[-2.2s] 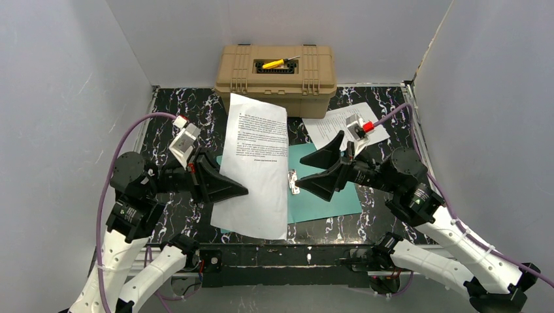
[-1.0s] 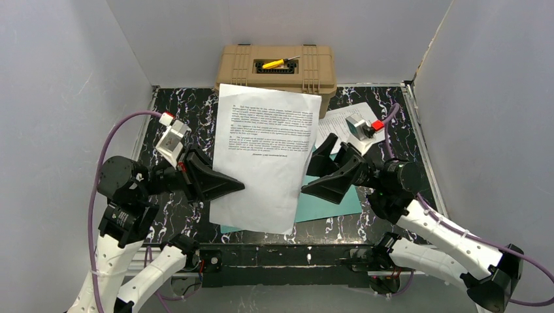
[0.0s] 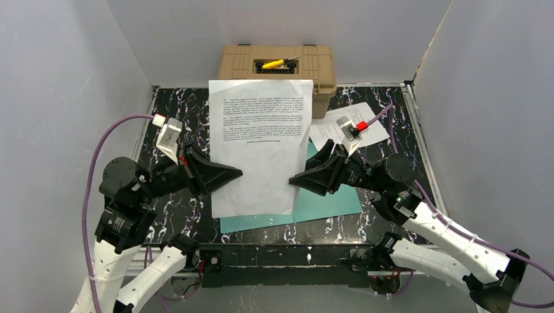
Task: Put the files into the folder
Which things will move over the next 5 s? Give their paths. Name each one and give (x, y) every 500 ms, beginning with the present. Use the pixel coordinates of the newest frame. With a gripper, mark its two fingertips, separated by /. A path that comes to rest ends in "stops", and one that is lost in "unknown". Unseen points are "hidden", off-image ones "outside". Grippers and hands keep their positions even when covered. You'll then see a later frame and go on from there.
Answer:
white sheet with dense paragraphs: (258, 147) (255, 141) (254, 142) (253, 143) (254, 151) (257, 160) (257, 155) (258, 143) (254, 141) (249, 140) (257, 139)
robot's left gripper: (242, 166)/(242, 168) (238, 161)/(238, 162) (235, 158)/(236, 159) (239, 166)/(239, 167) (240, 177)/(241, 179) (237, 181)/(238, 182) (237, 176)/(237, 177) (221, 165)/(234, 178) (198, 181)/(222, 178) (210, 202)/(234, 195) (215, 209)/(238, 201)
robot's right gripper: (289, 178)/(288, 171) (286, 184)/(284, 178) (282, 184)/(282, 184) (281, 178)/(281, 178) (277, 183)/(276, 173) (282, 180)/(279, 170) (277, 174)/(277, 174) (275, 161)/(275, 161) (263, 152)/(263, 152) (258, 151)/(258, 151) (267, 140)/(267, 140)

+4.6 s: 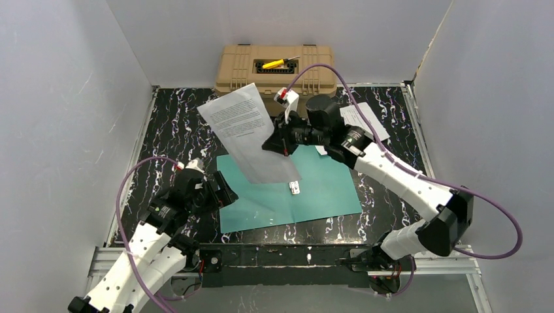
white sheet with dense paragraphs: (248, 137) (260, 140) (266, 150) (266, 156) (258, 163) (254, 168) (251, 173) (251, 180) (251, 182) (250, 184) (252, 189)
robot's left gripper: (212, 205)/(236, 197) (215, 210)/(238, 201) (216, 214)/(238, 204) (218, 214)/(240, 204) (219, 212)/(241, 202) (213, 217)/(236, 206) (218, 213)/(240, 202) stops
robot's right gripper: (262, 146)/(262, 146) (268, 141)/(268, 141) (272, 152)/(272, 152) (272, 153)/(272, 153) (264, 161)/(264, 161) (260, 167)/(260, 167) (257, 171)/(257, 171) (260, 180)/(260, 180) (260, 183)/(260, 183) (258, 185)/(258, 185) (261, 190)/(261, 190)

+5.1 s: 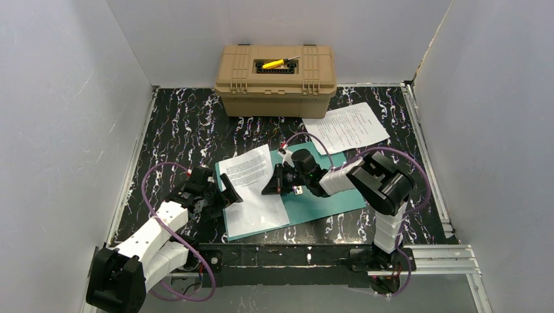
robot's left gripper: (219, 212)/(241, 201) (223, 208)/(244, 197) (222, 207)/(243, 197) (218, 209)/(240, 199) (212, 211)/(235, 201) (215, 207)/(238, 198) (217, 207)/(240, 199) (219, 206)/(243, 199) (226, 209)/(250, 207) (223, 215)/(249, 217) (224, 215)/(249, 218)
robot's right gripper: (262, 192)/(262, 192) (263, 193)/(263, 193) (263, 196)/(263, 196) (267, 190)/(275, 189) (284, 177)/(297, 173) (292, 186)/(304, 182) (293, 184)/(299, 183) (286, 184)/(292, 184) (285, 184)/(297, 183) (286, 182)/(298, 180) (289, 185)/(293, 184)

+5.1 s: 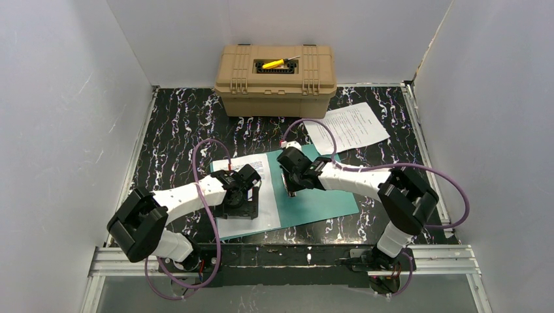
robot's right gripper: (288, 187)/(291, 186) (287, 191)/(288, 191) (287, 193)/(288, 193) (288, 193)/(288, 193) (288, 193)/(288, 193) (289, 192)/(289, 192) (290, 191)/(290, 191) (288, 185)/(288, 185) (292, 179)/(292, 179) (303, 191)/(303, 191) (290, 191)/(290, 191)

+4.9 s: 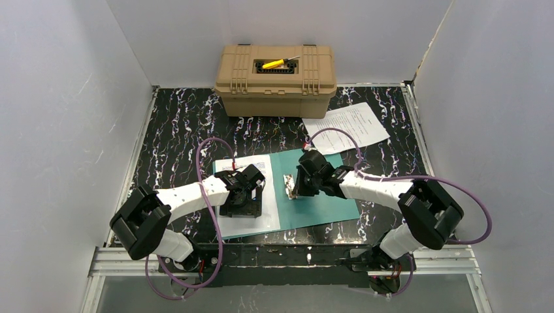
robot's left gripper: (230, 214)/(254, 217) (230, 214)/(253, 217) (230, 215)/(253, 217) (230, 214)/(254, 217) (231, 214)/(254, 217) (231, 214)/(254, 217) (231, 214)/(254, 217) (231, 214)/(254, 217) (231, 214)/(254, 217) (231, 213)/(254, 217) (241, 197)/(265, 199)
robot's right gripper: (293, 192)/(293, 192) (283, 187)/(283, 187) (282, 168)/(282, 168) (293, 150)/(302, 152) (327, 156)/(343, 164) (341, 151)/(353, 164) (338, 140)/(345, 153) (337, 134)/(342, 145) (338, 139)/(339, 143) (342, 145)/(342, 146) (347, 143)/(348, 144)

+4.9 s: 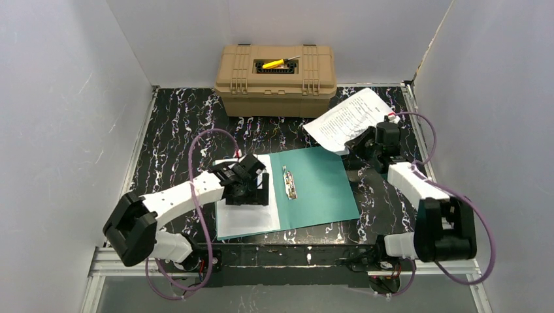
white sheet with title and list: (351, 121) (339, 122) (306, 142) (292, 151) (287, 152) (283, 155) stops
robot's left gripper: (239, 201)/(263, 204) (242, 173)/(268, 175) (244, 164)/(266, 164) (259, 164)/(273, 163) (271, 161)/(272, 161) (267, 166)/(267, 167) (264, 169)/(264, 169) (263, 163)/(263, 164) (260, 162)/(261, 163) stops
robot's right gripper: (347, 143)/(348, 144) (344, 150)/(344, 150) (320, 171)/(320, 171) (309, 176)/(309, 175) (307, 176)/(312, 171) (314, 173)/(326, 161) (307, 169)/(312, 160) (310, 174)/(310, 169) (312, 175)/(312, 173) (314, 177)/(314, 175) (316, 178)/(316, 178)

